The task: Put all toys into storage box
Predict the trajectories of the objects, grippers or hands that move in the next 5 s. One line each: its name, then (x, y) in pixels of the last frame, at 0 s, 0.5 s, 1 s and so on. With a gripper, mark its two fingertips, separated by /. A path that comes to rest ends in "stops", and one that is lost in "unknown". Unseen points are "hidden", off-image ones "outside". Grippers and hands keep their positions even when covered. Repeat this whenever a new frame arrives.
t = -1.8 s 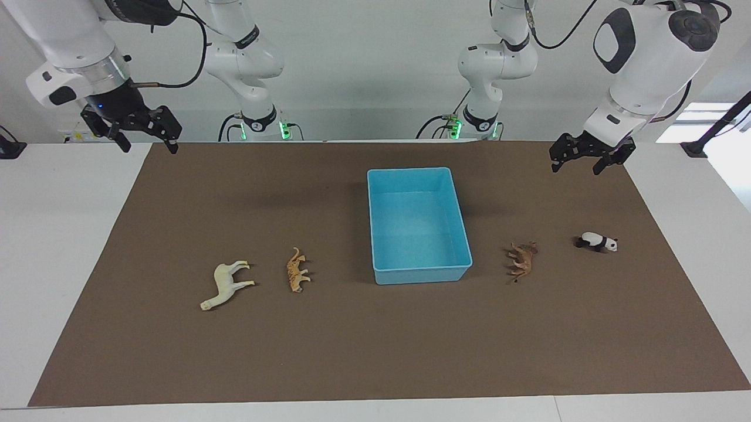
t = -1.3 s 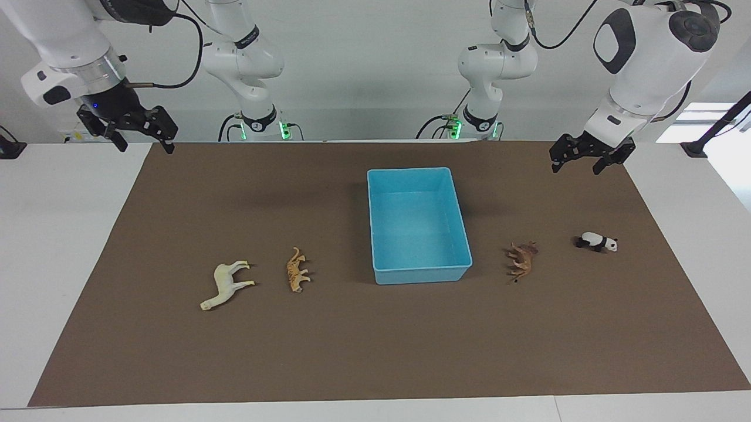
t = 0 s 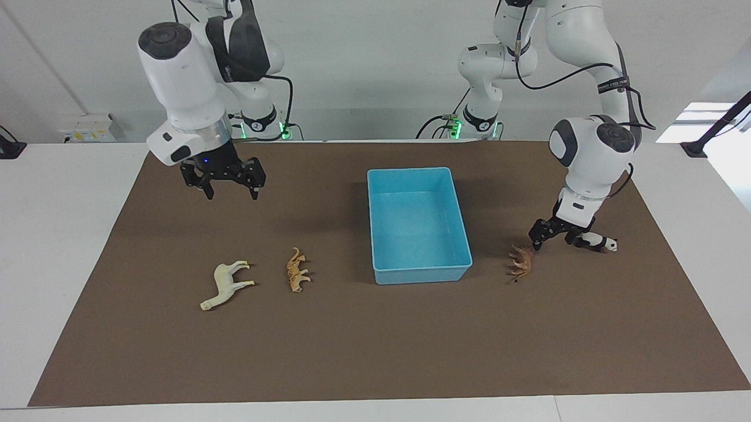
orange toy tiger: (297, 271) (297, 271) (297, 271) (297, 271) (297, 271) (297, 271) (298, 274) (308, 261) (349, 243) (408, 223) (429, 214)
brown toy lion: (521, 260) (521, 260) (521, 260) (521, 260) (512, 254) (456, 235) (415, 240) (407, 243) (404, 244) (403, 245) (398, 246)
robot's left gripper: (538, 249)/(567, 243) (518, 259)/(547, 254) (515, 261)/(544, 255) (510, 262)/(535, 258) (520, 258)/(543, 253) (449, 232)/(470, 220) (417, 226)/(440, 208) (488, 214)/(513, 198) (593, 220)/(612, 202) (617, 240)/(618, 217) (605, 246)/(603, 223)
robot's right gripper: (214, 198)/(255, 199) (240, 249)/(279, 248) (251, 259)/(288, 256) (274, 276)/(309, 272) (278, 286)/(313, 281) (286, 286)/(319, 280) (292, 287)/(312, 283) (294, 282)/(314, 279) (375, 224)/(397, 222) (419, 217)/(442, 214) (381, 216)/(417, 216)

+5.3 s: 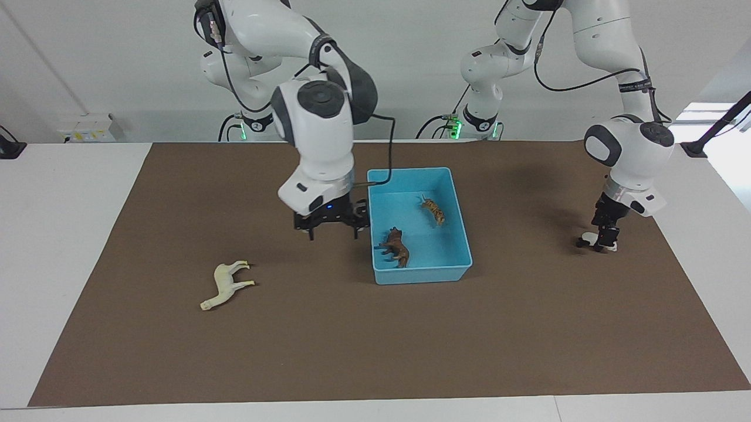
cream toy horse: (227, 284) (227, 284) (226, 284) (225, 286) (223, 290) (234, 284) (282, 255) (371, 216) (413, 228) (412, 241) (413, 241)
toy panda: (597, 243) (597, 243) (604, 241) (536, 219) (450, 216) (407, 225) stops
robot's left gripper: (599, 248)/(596, 226) (592, 251)/(590, 232) (597, 246)/(597, 236) (522, 222)/(526, 212) (438, 217)/(445, 208) (444, 210)/(461, 192) (536, 176)/(568, 166) (544, 173)/(579, 167) (536, 172)/(573, 170) stops
robot's right gripper: (311, 238)/(351, 237) (218, 284)/(257, 276) (201, 289)/(238, 279) (207, 293)/(243, 283) (215, 294)/(233, 289) (226, 292)/(243, 287) (264, 257)/(284, 253) (378, 205)/(397, 204) (401, 220)/(424, 219) (370, 217)/(410, 217) (222, 240)/(271, 236)

